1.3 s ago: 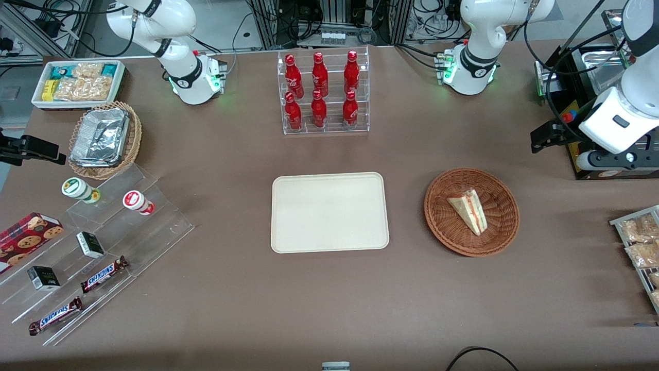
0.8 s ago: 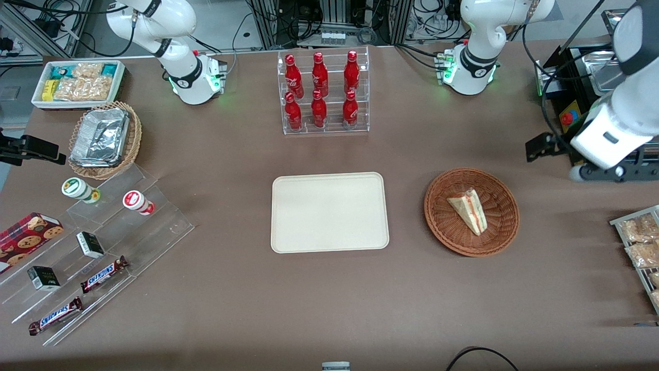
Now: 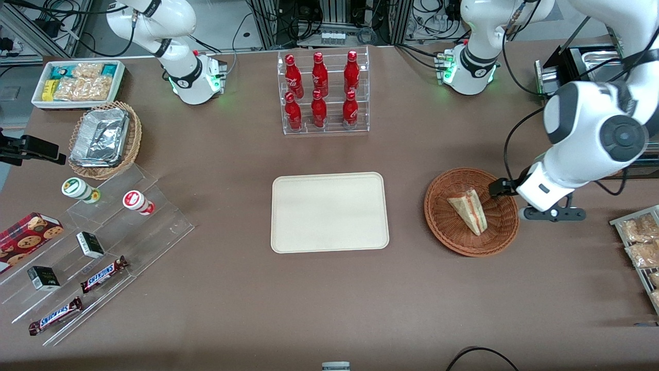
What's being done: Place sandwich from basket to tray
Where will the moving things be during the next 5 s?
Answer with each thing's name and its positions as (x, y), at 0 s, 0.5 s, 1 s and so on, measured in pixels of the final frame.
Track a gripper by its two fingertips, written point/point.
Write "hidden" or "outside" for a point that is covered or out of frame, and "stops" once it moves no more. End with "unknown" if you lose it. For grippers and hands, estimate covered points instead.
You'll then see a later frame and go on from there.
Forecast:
triangular sandwich: (468, 211) (468, 211) (468, 211) (468, 211) (468, 211) (468, 211) (475, 215) (457, 220) (407, 224) (359, 220) (339, 215)
gripper: (494, 195)/(528, 196) (480, 204)/(509, 198) (465, 207)/(488, 192) (460, 207)/(481, 191) (457, 209)/(478, 193) (461, 206)/(471, 198) (469, 205)/(474, 201) (460, 211)/(464, 208) (401, 212)/(406, 210) (355, 208)/(359, 207) (332, 198)/(336, 197)

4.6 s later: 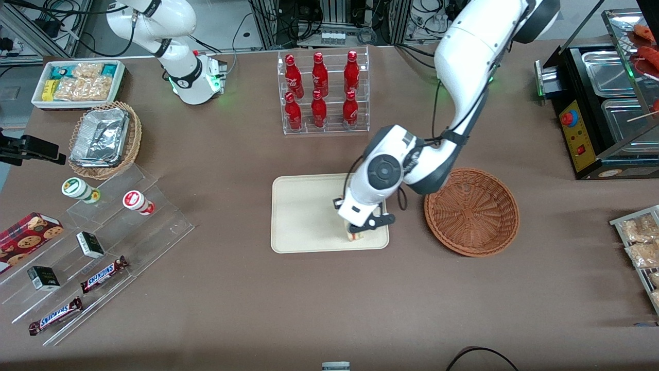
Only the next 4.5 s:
triangular sandwich: (352, 220) (336, 214) (329, 212) stops
gripper: (350, 206)/(354, 205) (330, 197)/(334, 196) (326, 199)/(330, 198) (325, 202)/(329, 201) (315, 205)/(336, 200) (310, 197)/(339, 190) (339, 198)/(372, 196) (403, 218)/(438, 213) (452, 203)/(489, 201) (503, 176)/(543, 176)

